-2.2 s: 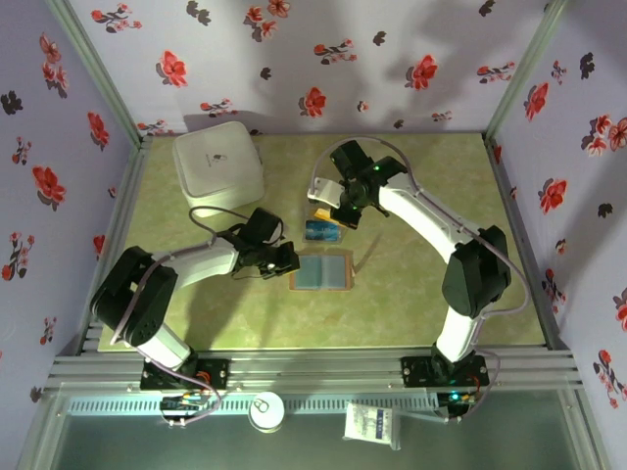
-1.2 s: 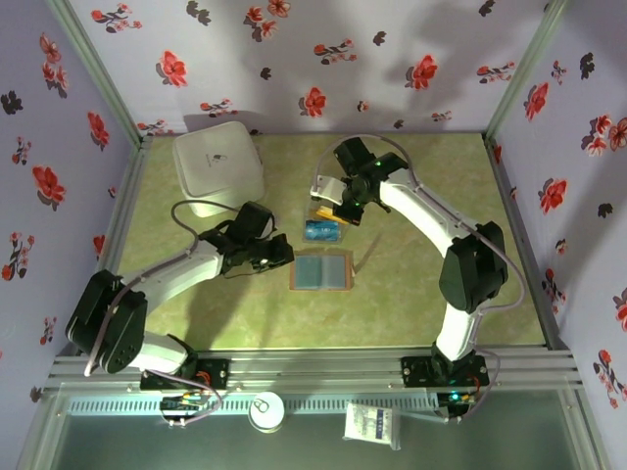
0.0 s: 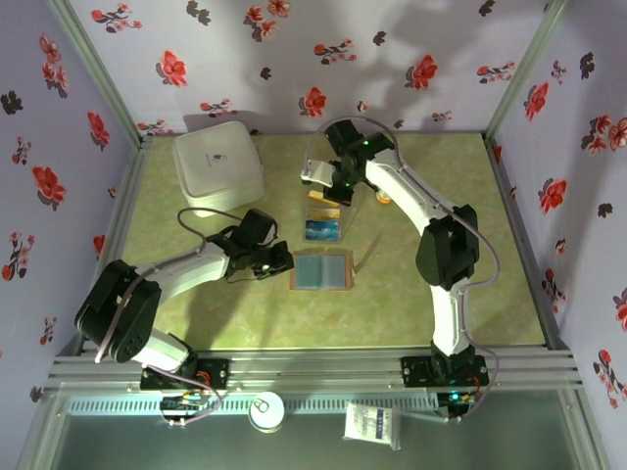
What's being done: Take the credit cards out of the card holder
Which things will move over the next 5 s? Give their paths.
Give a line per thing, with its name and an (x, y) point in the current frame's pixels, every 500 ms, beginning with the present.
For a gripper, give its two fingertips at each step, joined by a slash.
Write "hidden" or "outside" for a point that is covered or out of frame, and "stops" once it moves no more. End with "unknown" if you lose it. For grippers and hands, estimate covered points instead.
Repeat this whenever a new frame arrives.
gold card: (323, 199) (324, 209) stops
robot's left gripper: (292, 266)/(292, 266) (289, 265)/(289, 265) (291, 264)/(291, 264) (292, 269)/(292, 269) (293, 272)/(293, 272) (291, 275)/(291, 275) (288, 276)/(288, 276) (287, 277)/(287, 277) (285, 277)/(285, 277) (285, 271)/(285, 271) (295, 274)/(295, 274)
robot's right gripper: (328, 197)/(328, 197) (326, 208)/(326, 208) (332, 201)/(335, 193) (327, 228)/(332, 227) (314, 257)/(321, 258) (308, 263)/(317, 264) (304, 274)/(313, 275) (302, 271)/(310, 272) (310, 273)/(317, 274) stops

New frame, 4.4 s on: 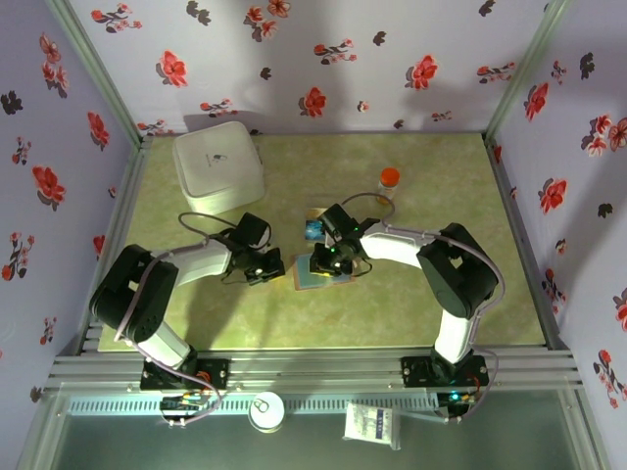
robot's left gripper: (283, 274)/(283, 274) (296, 273)/(296, 273) (292, 274)/(292, 274) (291, 273)/(291, 273) (287, 272)/(287, 272) (286, 272)/(286, 272) (285, 272)/(285, 272) (282, 269)/(282, 269) (292, 257)/(298, 254) (298, 264)/(306, 259) (315, 260)/(325, 254)
robot's right gripper: (314, 271)/(319, 272) (311, 271)/(317, 272) (305, 264)/(311, 265) (316, 267)/(322, 268) (318, 269)/(322, 270) (308, 263)/(313, 264) (310, 267)/(315, 268) (315, 268)/(319, 270) (316, 269)/(319, 269) (316, 269)/(319, 270) (333, 243)/(339, 245)

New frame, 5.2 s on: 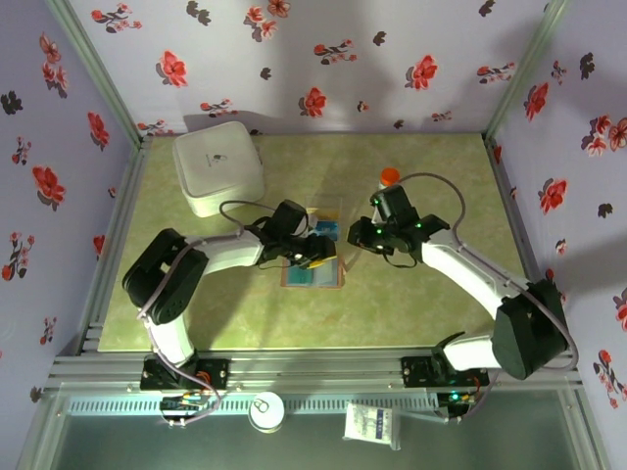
robot's left gripper: (325, 261)/(336, 255) (324, 265)/(337, 260) (325, 264)/(335, 260) (296, 248)/(302, 244) (290, 267)/(291, 267) (291, 269)/(291, 269) (290, 269)/(290, 269) (293, 266)/(293, 266) (294, 270)/(294, 270) stops
robot's right gripper: (350, 238)/(358, 241) (355, 244)/(362, 247) (353, 245)/(360, 248) (327, 253)/(335, 255) (305, 264)/(312, 266) (304, 267)/(311, 269) (309, 268)/(316, 270) (309, 263)/(316, 264) (311, 265)/(318, 266) (313, 267)/(320, 269) (310, 267)/(314, 268)

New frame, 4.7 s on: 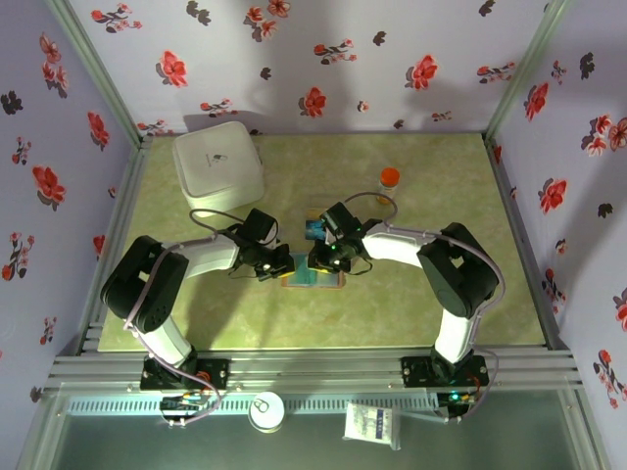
teal card: (306, 269) (305, 269) (314, 268) (328, 263) (329, 244) (334, 235) (335, 220) (330, 210) (324, 200) stops
robot's left gripper: (294, 271)/(294, 271) (294, 271)/(294, 271) (294, 271)/(294, 271) (294, 271)/(294, 271) (296, 260)/(296, 260) (293, 256)/(293, 256) (294, 257)/(294, 257) (287, 260)/(287, 260) (283, 260)/(283, 260) stops
robot's right gripper: (312, 266)/(317, 268) (311, 266)/(313, 267) (322, 262)/(323, 262) (334, 259)/(334, 260) (334, 240)/(334, 240) (339, 233)/(339, 232) (340, 218)/(340, 218) (326, 208)/(326, 208) (324, 198)/(324, 198) stops

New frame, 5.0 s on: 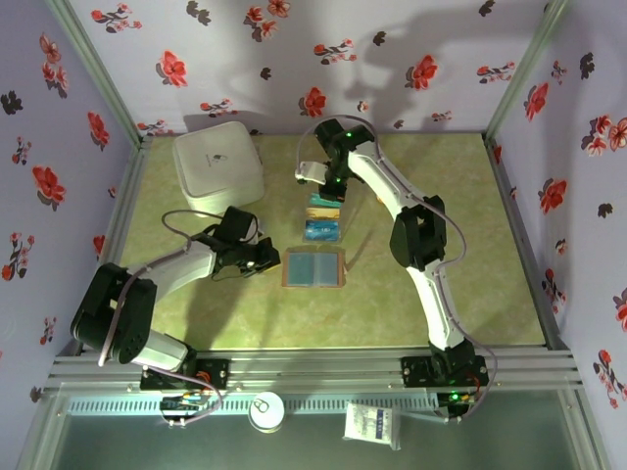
robot's left gripper: (279, 262)/(279, 262) (279, 263)/(279, 263) (280, 262)/(280, 262) (283, 263)/(283, 263) (286, 267)/(286, 267) (288, 270)/(288, 270) (285, 275)/(285, 275) (285, 276)/(285, 276) (286, 273)/(286, 273) (288, 264)/(291, 263) (288, 260)/(295, 257)
robot's right gripper: (326, 198)/(326, 198) (325, 200)/(325, 196) (329, 190)/(331, 184) (319, 220)/(325, 216) (310, 246)/(315, 247) (298, 263)/(305, 265) (300, 268)/(307, 270) (305, 270)/(312, 271) stops

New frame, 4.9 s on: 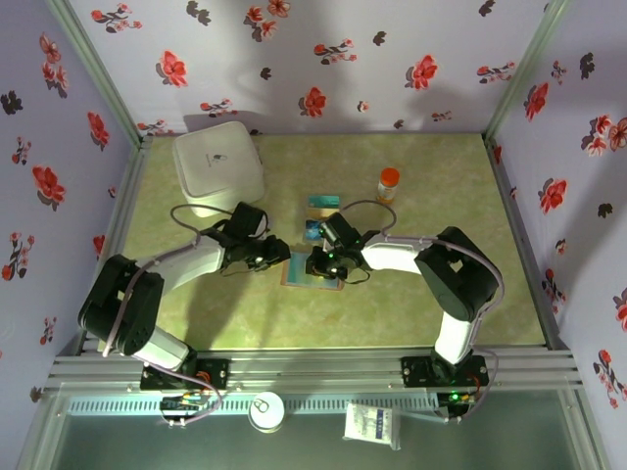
robot's left gripper: (284, 260)/(289, 257) (295, 267)/(302, 264) (293, 267)/(302, 263) (300, 263)/(305, 260) (320, 257)/(329, 253) (327, 266)/(339, 260) (327, 267)/(339, 262) (306, 246)/(316, 241) (284, 267)/(287, 265) (283, 272)/(285, 271) (284, 266)/(286, 266)
robot's right gripper: (309, 272)/(313, 273) (309, 272)/(313, 273) (309, 272)/(314, 273) (309, 262)/(314, 264) (355, 245)/(362, 248) (362, 250)/(370, 253) (360, 249)/(367, 253) (342, 259)/(350, 262) (307, 257)/(315, 259) (309, 269)/(317, 271) (313, 274)/(321, 275)

